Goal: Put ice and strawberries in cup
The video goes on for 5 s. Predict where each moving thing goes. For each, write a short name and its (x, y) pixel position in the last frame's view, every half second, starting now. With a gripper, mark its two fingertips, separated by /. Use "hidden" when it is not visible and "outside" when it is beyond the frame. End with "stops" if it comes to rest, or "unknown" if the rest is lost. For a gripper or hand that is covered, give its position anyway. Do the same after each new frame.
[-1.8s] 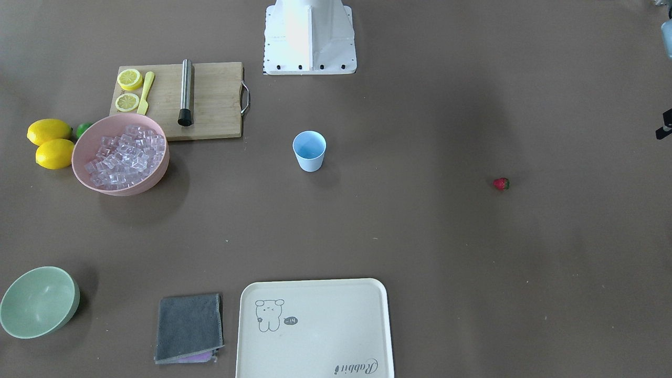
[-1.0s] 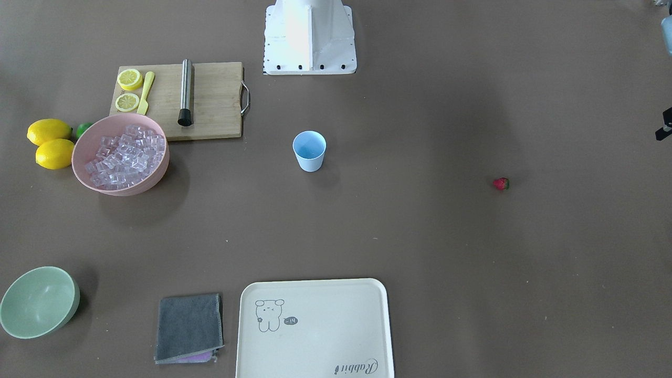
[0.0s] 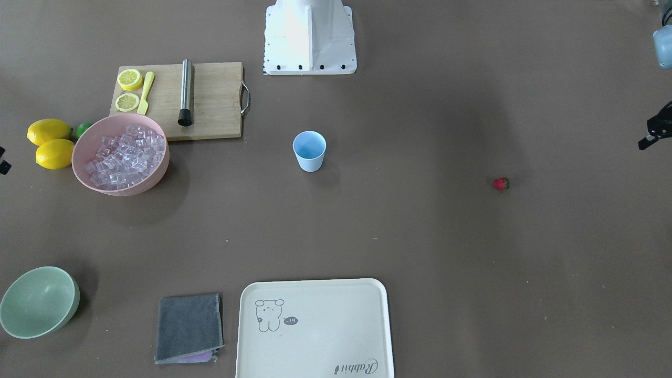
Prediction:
clear ice cube: (138, 162) (138, 162) (138, 162) (138, 162) (138, 162) (137, 162) (135, 163) (134, 164) (155, 162) (215, 151) (284, 138)
robot's left gripper: outside/(643, 147) outside/(636, 147) outside/(633, 147) outside/(633, 147) outside/(632, 147) outside/(632, 147) (671, 164)/(632, 147) (671, 164)/(631, 147) (668, 164)/(628, 147) (664, 165)/(625, 147) (660, 165)/(622, 147)
robot's right gripper: (6, 170)/outside (86, 164)/(48, 157) (115, 159)/(81, 152) (140, 160)/(111, 154) (147, 160)/(125, 156) (150, 162)/(129, 159) (147, 164)/(128, 162) (138, 165)/(128, 164) (157, 163)/(146, 162) (232, 148)/(222, 148) (293, 137)/(283, 138)

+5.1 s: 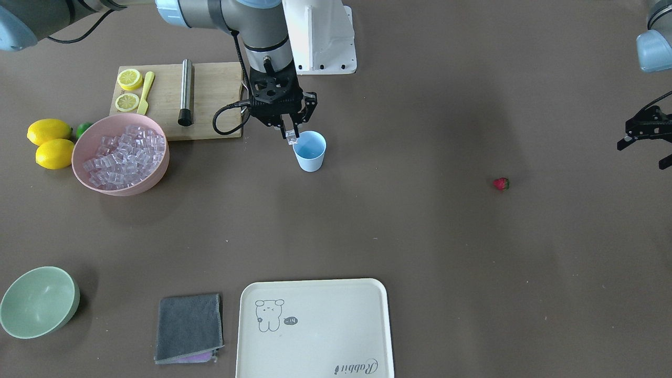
robot's right gripper: (296, 136)/(286, 138) (310, 135)/(300, 136) (322, 134)/(300, 136) (297, 138)/(258, 138) (223, 143)/(180, 142) (166, 150)/(124, 154) (133, 156)/(92, 159) (124, 162)/(88, 160) (124, 165)/(90, 161) (133, 162)/(100, 159) (130, 162)/(107, 160)

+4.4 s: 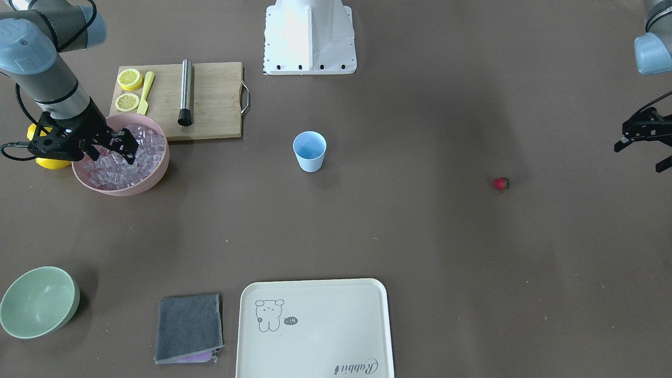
clear ice cube: (111, 162) (111, 162) (114, 158) (118, 153) (121, 149) (179, 146) (243, 144) (297, 142) (302, 147) (307, 151) (309, 152)
robot's right gripper: (132, 162)/(99, 159) (132, 162)/(102, 159) (132, 161)/(112, 159) (134, 156)/(114, 155) (136, 152)/(116, 152) (189, 151)/(167, 151) (264, 146)/(242, 149) (311, 147)/(290, 150) (320, 139)/(300, 142) (333, 137)/(295, 143) (297, 144)/(257, 147)

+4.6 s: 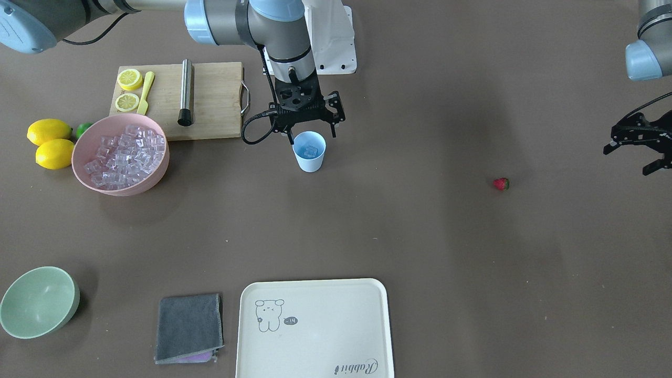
robot's left gripper: (644, 171)/(607, 152) (644, 172)/(607, 152) (643, 175)/(606, 154) (643, 171)/(605, 155) (642, 169)/(605, 156) (609, 176)/(573, 169) (559, 182)/(524, 175) (528, 186)/(494, 180) (525, 188)/(493, 183) (519, 187)/(490, 182) (513, 186)/(491, 183)
robot's right gripper: (332, 137)/(294, 144) (268, 149)/(228, 149) (147, 165)/(99, 170) (9, 164)/outside outside outside stops

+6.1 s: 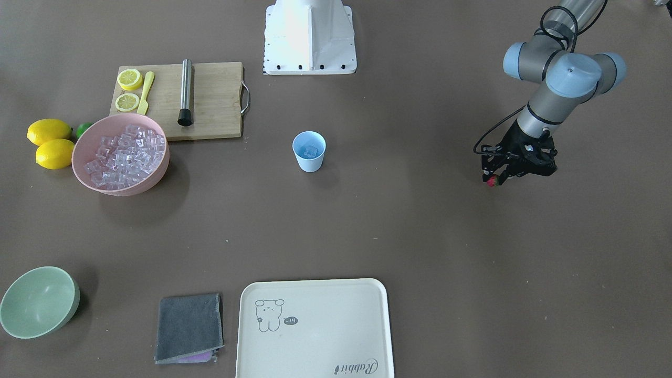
red strawberry: (492, 181) (429, 167) (383, 154) (345, 142) (313, 135) (311, 149) (312, 156) stops
robot's left gripper: (498, 183)/(485, 180) (446, 173)/(434, 169) (354, 142)/(342, 137) (321, 128)/(309, 122) (320, 137)/(307, 132) (321, 142)/(304, 135) (337, 145)/(304, 133) (411, 175)/(377, 164) (535, 194)/(499, 183) (666, 189)/(622, 175) outside

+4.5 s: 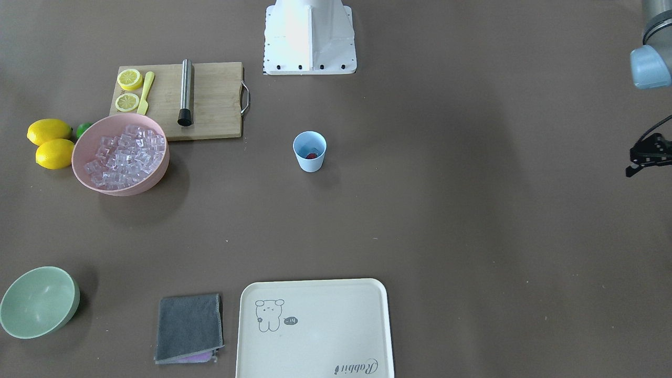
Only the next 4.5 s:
robot's left gripper: (667, 189)/(623, 175) outside outside outside stops

